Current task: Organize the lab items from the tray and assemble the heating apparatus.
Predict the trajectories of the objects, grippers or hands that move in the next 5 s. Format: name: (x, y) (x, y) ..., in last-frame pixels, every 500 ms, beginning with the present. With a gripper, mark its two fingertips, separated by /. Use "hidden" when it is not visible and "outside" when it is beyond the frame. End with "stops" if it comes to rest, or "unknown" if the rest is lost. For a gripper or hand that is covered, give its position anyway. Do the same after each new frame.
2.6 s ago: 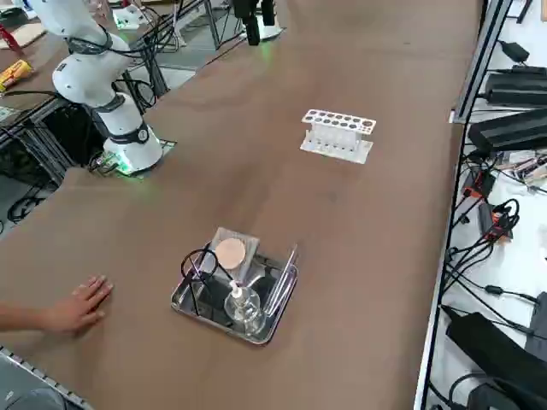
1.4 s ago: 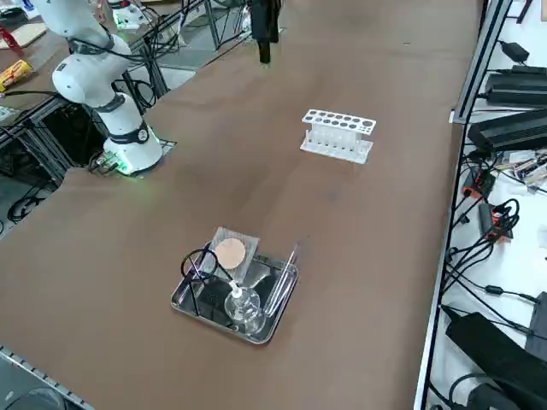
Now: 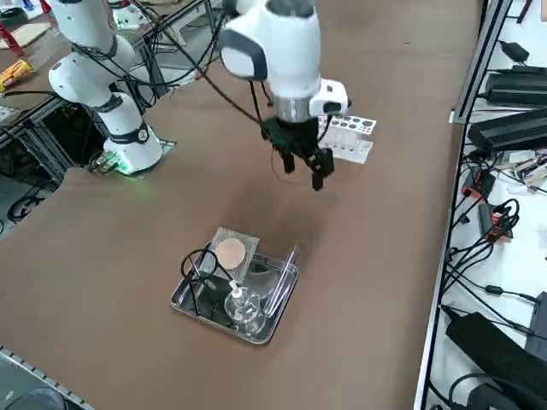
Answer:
gripper: (318, 188)/(290, 171) (325, 216)/(295, 203) (317, 235)/(286, 223) (314, 249)/(284, 239) (310, 254)/(283, 245) (307, 255)/(285, 247) (304, 258)/(284, 250) (304, 258)/(286, 251) (302, 258)/(287, 252) (302, 258)/(288, 253) (302, 257)/(292, 254)

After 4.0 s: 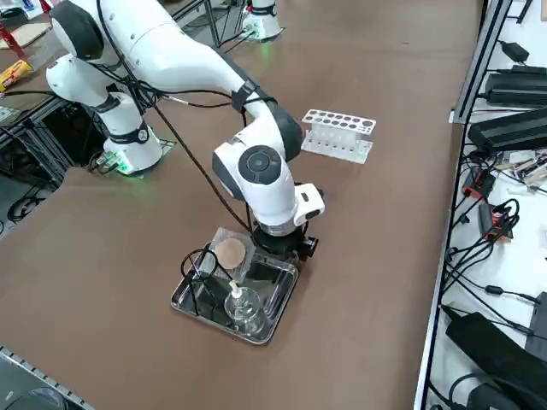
clear glass test tube: (282, 280) (283, 281) (284, 281) (285, 282) (288, 276) (294, 263) (307, 229) (326, 174) (338, 152) (350, 129) (356, 118)
gripper: (302, 258)/(287, 252) (302, 258)/(288, 253) (302, 257)/(292, 254) (301, 257)/(294, 255) (304, 256)/(296, 254) (310, 245)/(302, 243) (325, 198)/(317, 197) (346, 139)/(337, 137) (363, 87)/(354, 84) (378, 58)/(370, 56) (380, 45)/(371, 44)

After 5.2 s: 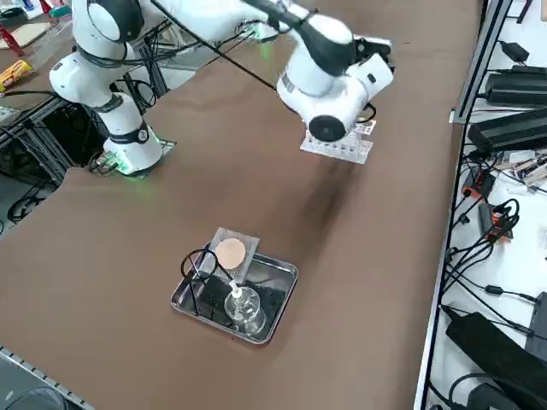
gripper: (380, 48)/(372, 47) (382, 57)/(374, 55) (383, 62)/(375, 60) (382, 71)/(374, 69) (381, 76)/(374, 74) (379, 82)/(372, 80) (377, 87)/(370, 85) (383, 89)/(364, 86) (387, 91)/(360, 87) (384, 104)/(353, 97) (365, 128)/(334, 114)

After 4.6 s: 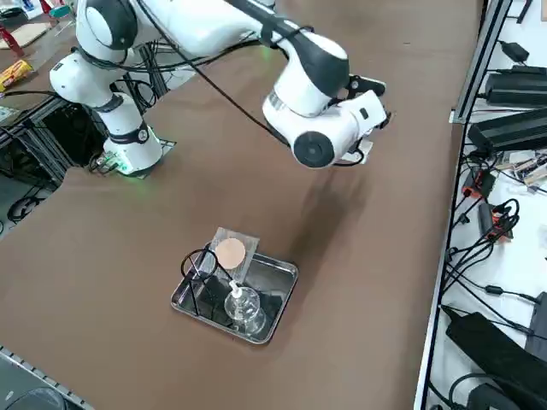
gripper: (381, 108)/(350, 100) (357, 138)/(326, 122) (315, 183)/(289, 158) (276, 223)/(263, 188) (245, 275)/(249, 237) (234, 296)/(247, 259) (227, 308)/(241, 271) (227, 312)/(241, 277) (229, 312)/(241, 282) (234, 310)/(243, 284) (236, 307)/(244, 287)

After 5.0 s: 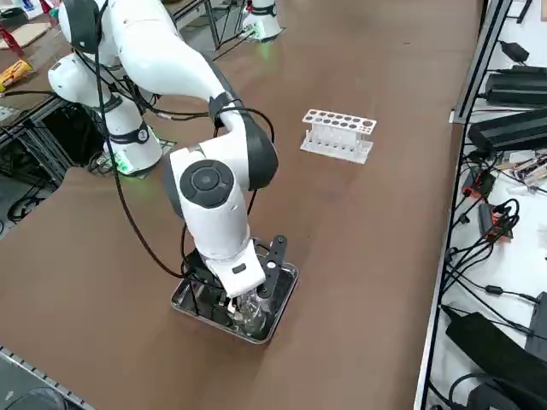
glass alcohol lamp: (244, 304) (247, 302) (250, 300) (265, 259) (283, 205) (292, 172) (294, 160) (285, 172) (281, 180) (281, 184) (280, 188)
gripper: (236, 307)/(244, 287) (238, 304)/(243, 290) (242, 302)/(246, 291) (265, 269)/(269, 257) (284, 194)/(288, 183) (291, 168)/(294, 158) (292, 156)/(296, 148) (283, 169)/(287, 162) (279, 175)/(284, 168) (278, 181)/(282, 175) (277, 185)/(282, 178)

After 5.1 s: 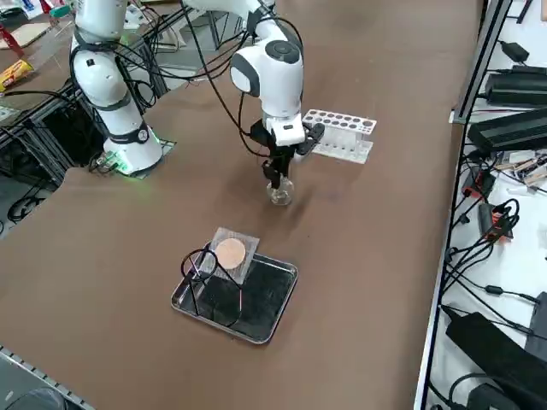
gripper: (276, 186)/(283, 176) (283, 180)/(298, 160) (298, 169)/(314, 146) (298, 173)/(316, 148) (286, 191)/(306, 166) (253, 231)/(280, 206) (227, 254)/(262, 238) (211, 246)/(248, 233) (199, 252)/(235, 240) (196, 259)/(231, 248) (195, 262)/(229, 253)

